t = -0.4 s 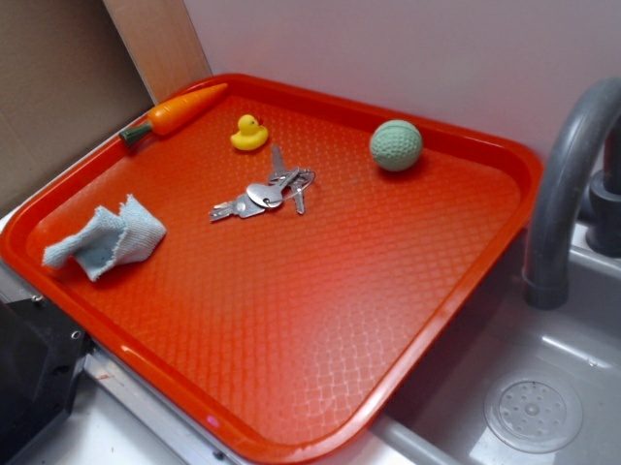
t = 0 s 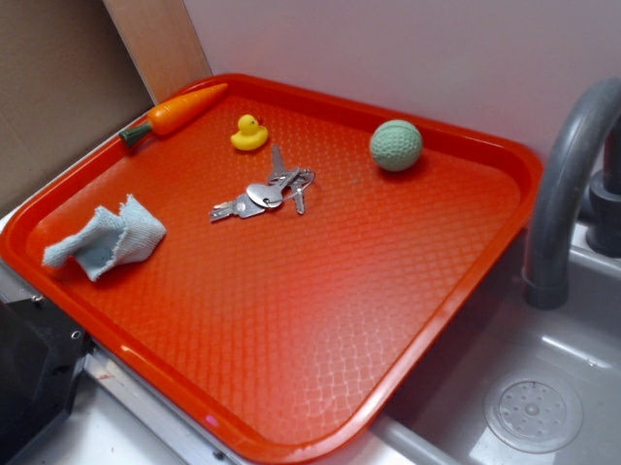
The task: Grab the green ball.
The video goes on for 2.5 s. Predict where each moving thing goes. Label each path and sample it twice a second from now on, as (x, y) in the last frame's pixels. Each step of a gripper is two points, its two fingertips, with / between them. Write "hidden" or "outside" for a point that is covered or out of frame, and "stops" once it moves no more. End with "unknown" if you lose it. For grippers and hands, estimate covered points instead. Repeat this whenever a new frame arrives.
green ball: (396, 145) (396, 145) (396, 145) (380, 143) (363, 140) (350, 138)
black robot gripper: outside (264, 143)/(199, 108) (376, 143)/(309, 114) (374, 145)/(313, 119) (372, 146)/(318, 124) (371, 147)/(322, 128)

